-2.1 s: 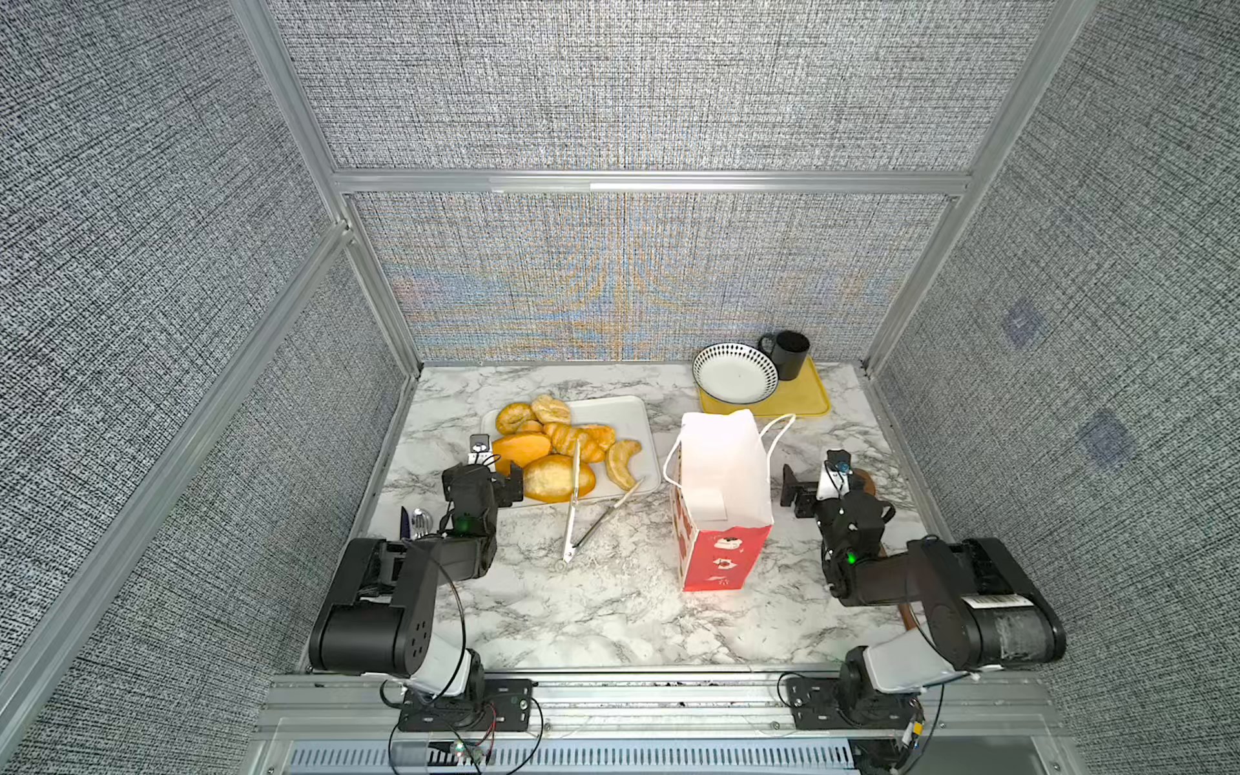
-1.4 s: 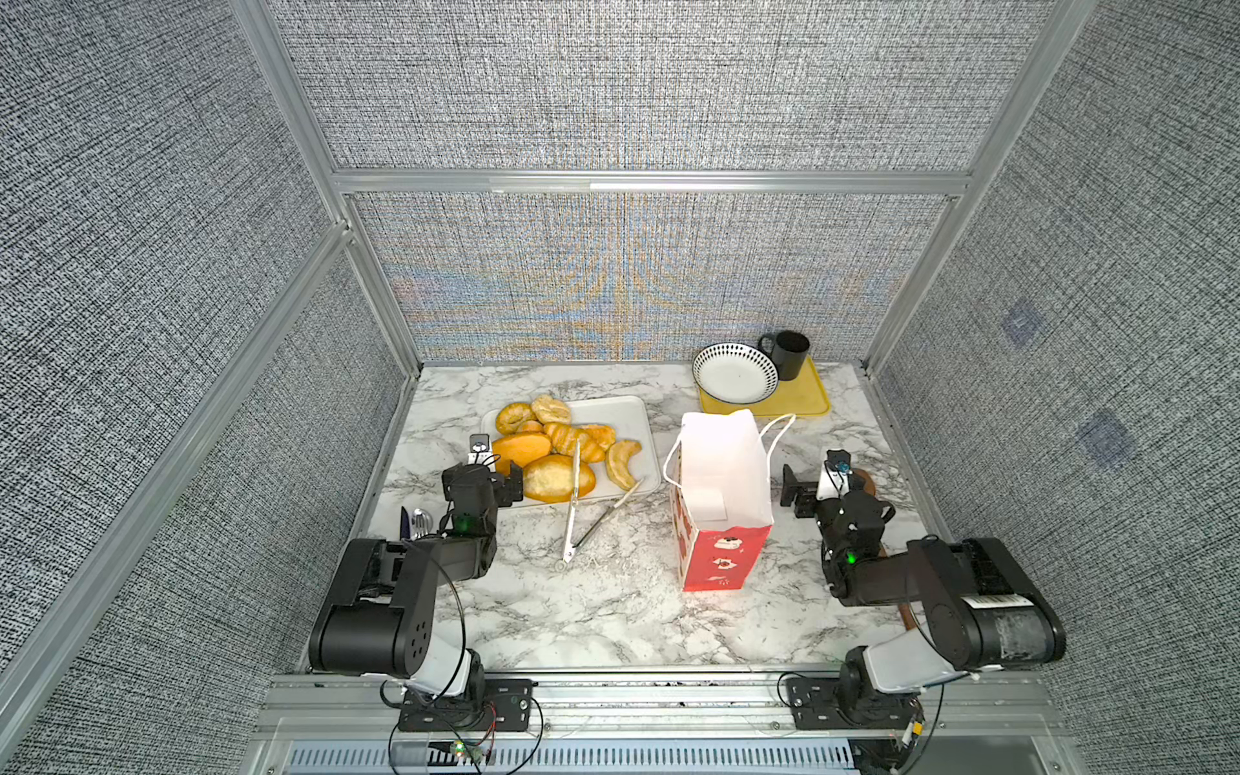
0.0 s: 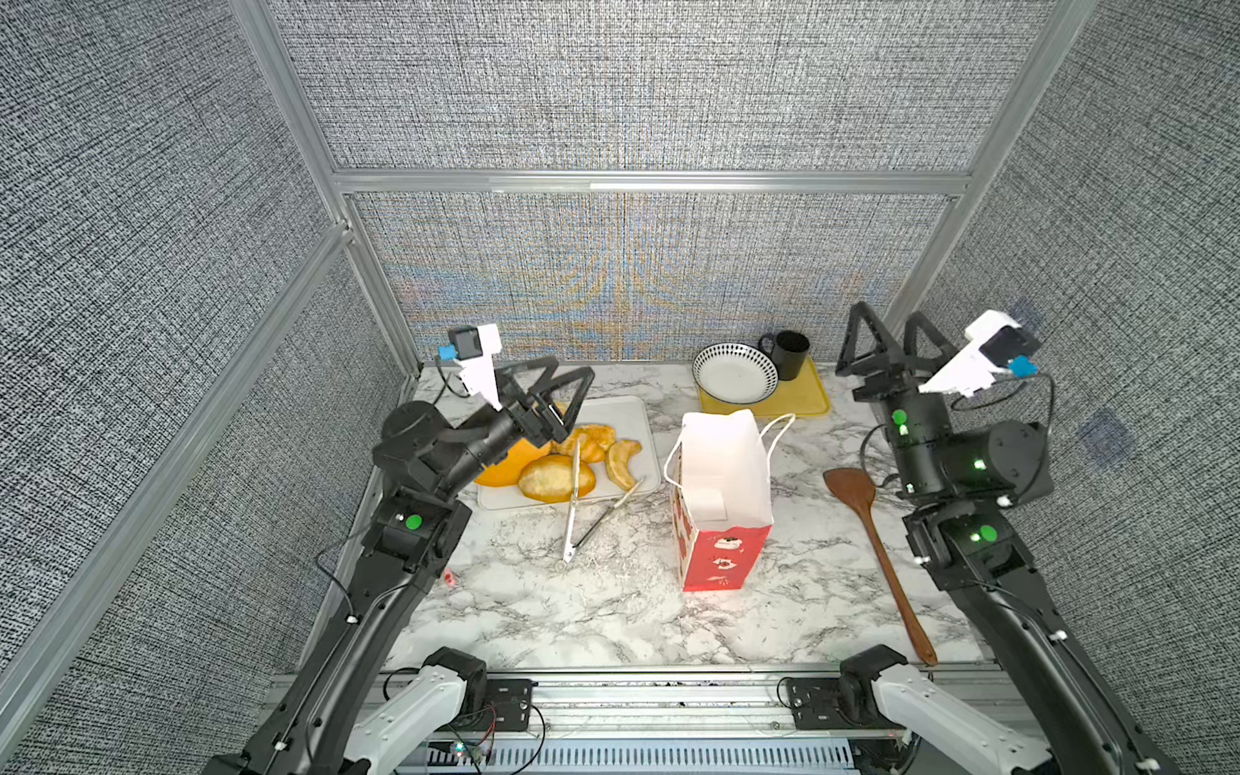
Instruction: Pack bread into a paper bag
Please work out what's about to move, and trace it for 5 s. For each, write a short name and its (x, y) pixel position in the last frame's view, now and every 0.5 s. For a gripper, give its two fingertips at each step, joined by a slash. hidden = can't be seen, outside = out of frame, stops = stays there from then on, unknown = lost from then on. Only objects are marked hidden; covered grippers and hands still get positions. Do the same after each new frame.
robot's left gripper: (555, 361)/(589, 372) (578, 339)/(622, 336) (532, 502)/(586, 501) (525, 530)/(578, 527) (519, 533)/(572, 527) (516, 534)/(569, 526) (526, 539)/(578, 534) (563, 541)/(606, 561) (558, 545)/(603, 556) (544, 543)/(587, 549) (559, 542)/(588, 546)
robot's right gripper: (855, 306)/(907, 315) (764, 303)/(833, 308) (774, 435)/(845, 440) (749, 473)/(813, 478) (751, 483)/(796, 488) (751, 481)/(783, 485) (761, 473)/(771, 475) (761, 482)/(769, 483) (759, 486)/(765, 487) (749, 487)/(753, 488) (745, 488)/(747, 489)

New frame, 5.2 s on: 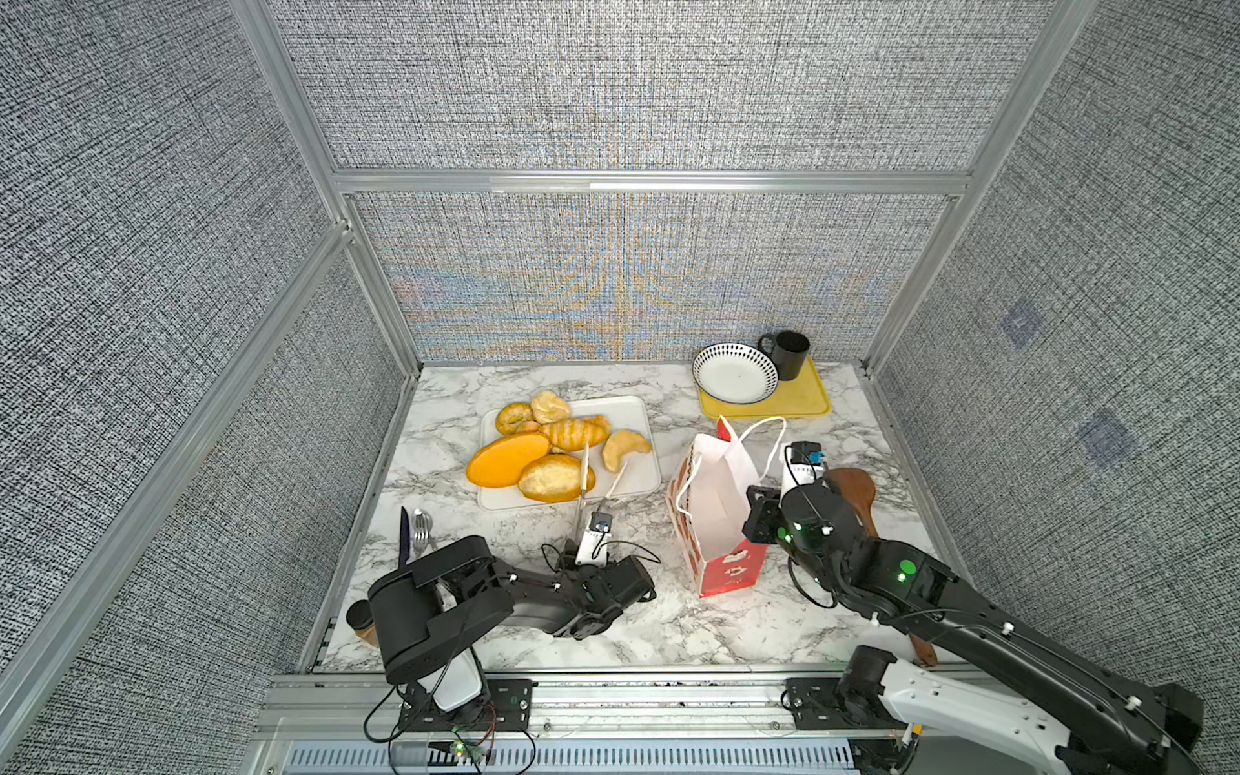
red and white paper bag: (719, 510) (721, 510) (717, 506) (727, 502) (736, 498) (742, 495) (742, 494) (733, 494) (721, 498) (712, 498) (709, 499)
metal tongs with white tips: (595, 502) (608, 479) (568, 488) (589, 508) (611, 529) (619, 534) (619, 529) (590, 474) (556, 405) (551, 387) (552, 391)
robot's left gripper: (568, 542)/(586, 545) (583, 526)/(601, 529) (549, 517)/(576, 515) (531, 547)/(568, 542) (577, 534)/(623, 546) (592, 526)/(623, 535) (611, 526)/(615, 527) (570, 472)/(575, 472) (538, 415)/(543, 414) (546, 381)/(550, 381) (540, 393)/(544, 393)
robot's right gripper: (748, 490)/(750, 490) (755, 491)/(757, 491) (755, 488)/(757, 489) (756, 490)/(758, 490) (768, 488)/(770, 488) (786, 489)/(788, 489) (789, 488)/(790, 488) (776, 485)/(777, 486) (756, 481)/(758, 481) (744, 481)/(746, 481) (739, 484)/(741, 484)

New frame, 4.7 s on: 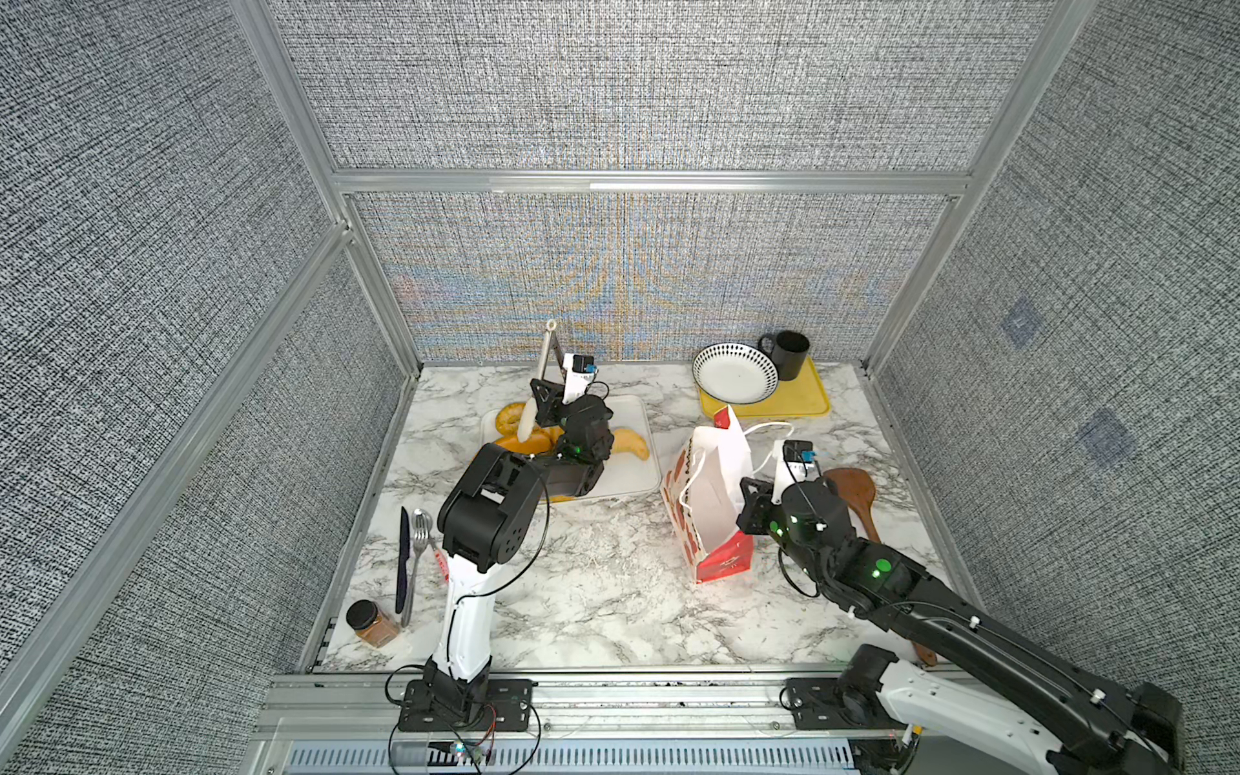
metal tongs with white tips: (548, 380) (554, 399) (565, 399) (573, 383) (572, 401) (550, 475) (554, 508) (542, 533) (500, 550) stops
robot's left gripper: (535, 381)/(539, 381) (539, 404)/(544, 404) (548, 417)/(552, 416) (555, 389)/(559, 388) (551, 402)/(559, 402) (537, 447)/(571, 441) (550, 477)/(591, 473) (574, 522)/(617, 529) (497, 497)/(545, 482) (466, 536)/(509, 516) (476, 525)/(508, 507)
robot's right gripper: (741, 483)/(743, 483) (739, 488)/(740, 488) (744, 499)/(746, 499) (739, 500)/(740, 500) (736, 499)/(737, 499) (744, 511)/(745, 511) (743, 508)/(744, 508) (737, 506)/(739, 506) (735, 502)/(737, 502) stops

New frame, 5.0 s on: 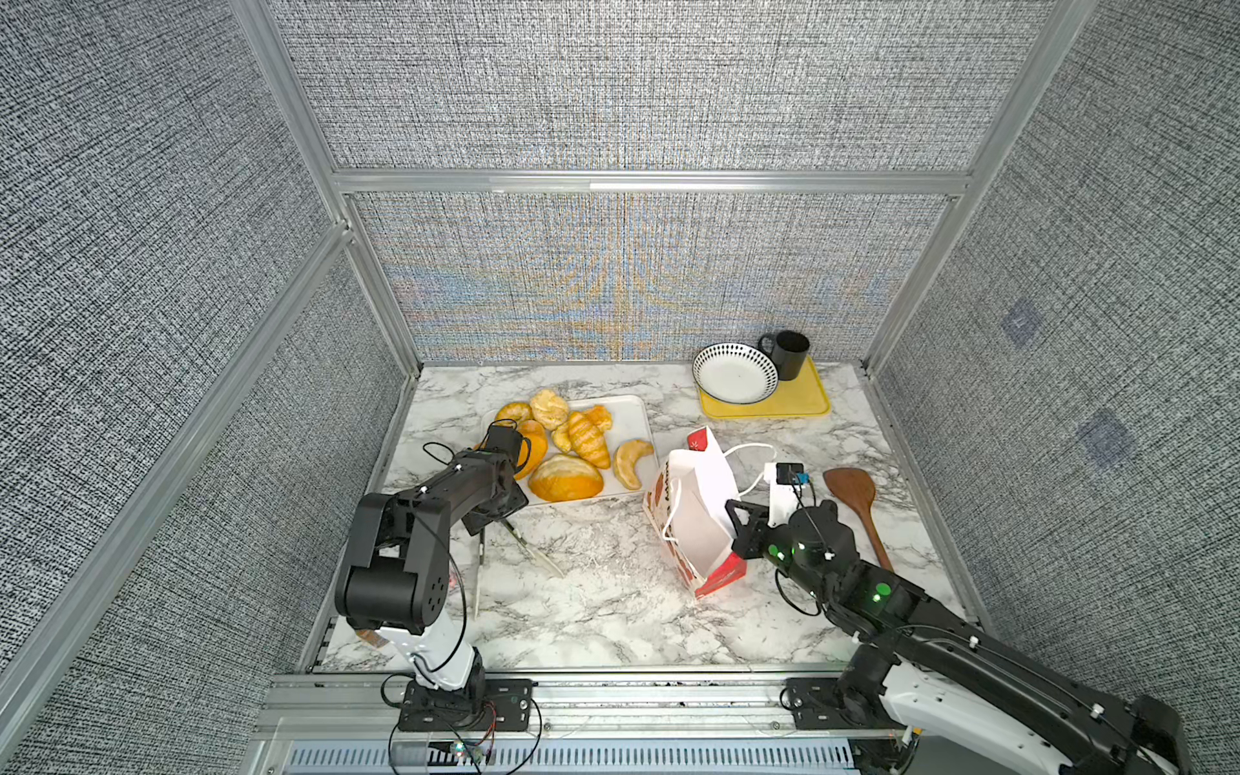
metal tongs with white tips: (500, 548) (516, 558) (527, 538) (547, 482) (573, 420) (577, 401) (575, 401) (577, 397) (577, 399) (579, 426) (587, 412)
robot's left gripper: (476, 525)/(508, 507) (490, 523)/(503, 515) (501, 505)/(514, 498) (511, 430)/(524, 422) (538, 353)/(552, 348) (551, 343)/(567, 340) (553, 345)/(567, 342) (551, 330)/(565, 327) (555, 333)/(570, 331) (565, 371)/(579, 370) (569, 364)/(589, 362)

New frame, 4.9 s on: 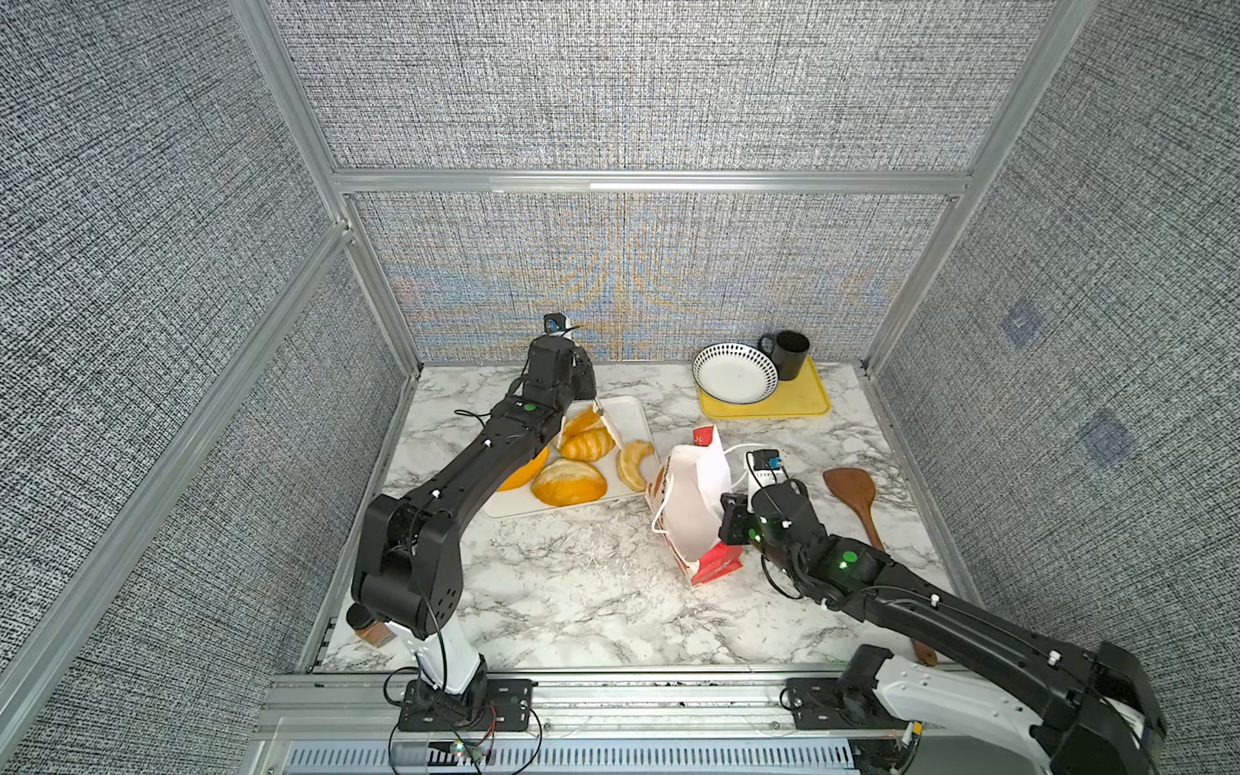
metal tongs with white tips: (587, 411) (587, 415) (589, 428) (589, 419) (590, 416) (603, 411) (607, 408) (606, 432) (606, 459) (602, 476) (582, 475)
ridged croissant: (587, 446) (595, 444) (599, 446) (601, 446) (603, 445) (608, 440) (610, 438) (612, 437) (612, 434) (609, 432) (604, 415)
pale crescent bread: (634, 463) (634, 463) (634, 463) (634, 463) (634, 463) (634, 463) (634, 463) (634, 463) (629, 464) (627, 460) (621, 440)
robot's left gripper: (567, 364)/(588, 362) (584, 365)/(600, 366) (595, 378)/(610, 381) (597, 374)/(612, 378) (591, 361)/(605, 364) (603, 362)/(626, 368) (614, 355)/(618, 356) (585, 370)/(593, 372) (578, 401)/(586, 403) (572, 443)/(580, 444) (583, 482)/(591, 483)
robot's right gripper: (722, 498)/(724, 498) (722, 499)/(724, 499) (720, 499)/(722, 499) (719, 499)/(721, 499) (720, 499)/(721, 499) (720, 501)/(722, 501) (718, 499)/(720, 499) (718, 500)/(719, 500) (712, 504)/(714, 504) (724, 494)/(726, 494) (724, 471)/(726, 471)

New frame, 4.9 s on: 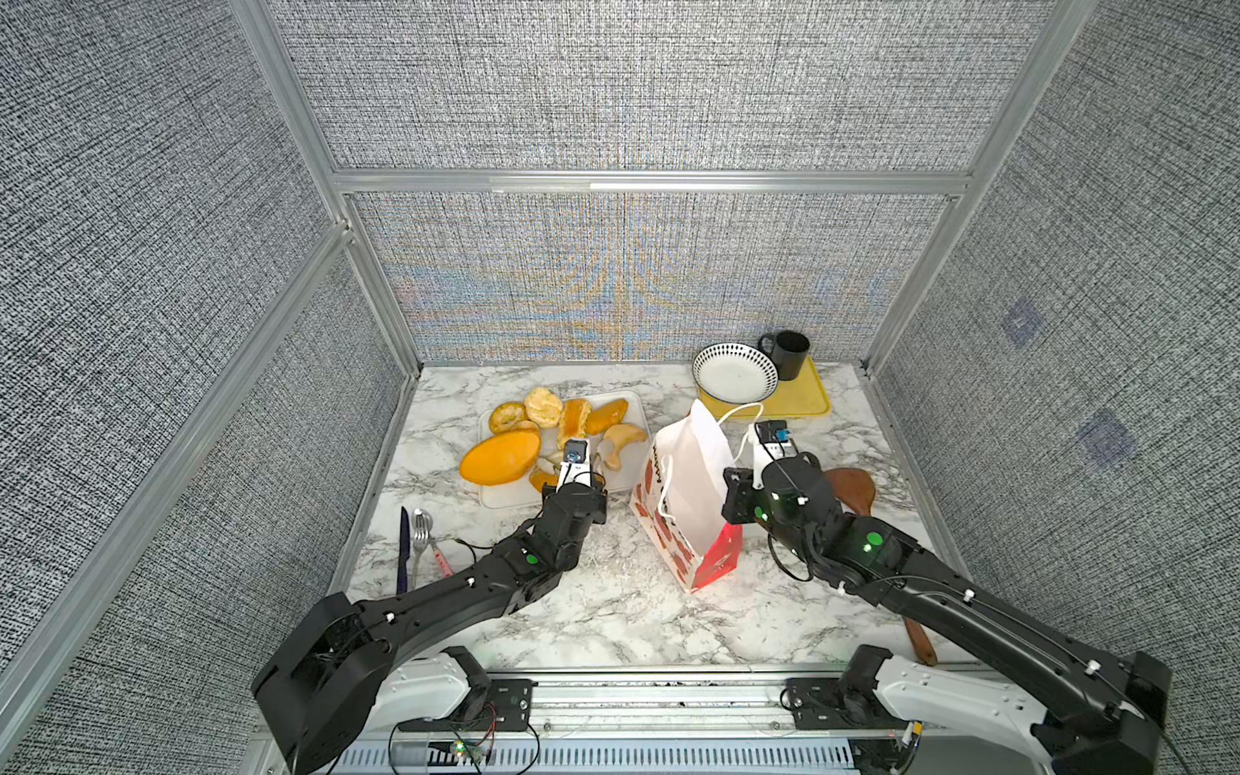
metal tongs with white tips: (583, 473) (576, 485) (574, 494) (576, 500) (578, 502) (579, 502) (576, 502) (583, 496) (573, 483) (561, 471) (538, 462)
robot's left gripper: (582, 470)/(590, 471) (587, 504)/(600, 506) (579, 506)/(617, 511) (570, 500)/(617, 497) (570, 541)/(614, 530) (573, 545)/(613, 533) (580, 541)/(606, 532) (590, 536)/(606, 531) (577, 529)/(593, 523) (569, 521)/(583, 516) (546, 519)/(561, 516)
robot's right gripper: (725, 471)/(727, 471) (707, 460)/(734, 457) (716, 434)/(752, 429) (740, 425)/(789, 427) (757, 418)/(809, 424) (760, 420)/(810, 422) (744, 426)/(792, 426) (739, 429)/(787, 427) (734, 431)/(781, 428) (736, 427)/(783, 425) (745, 420)/(797, 418)

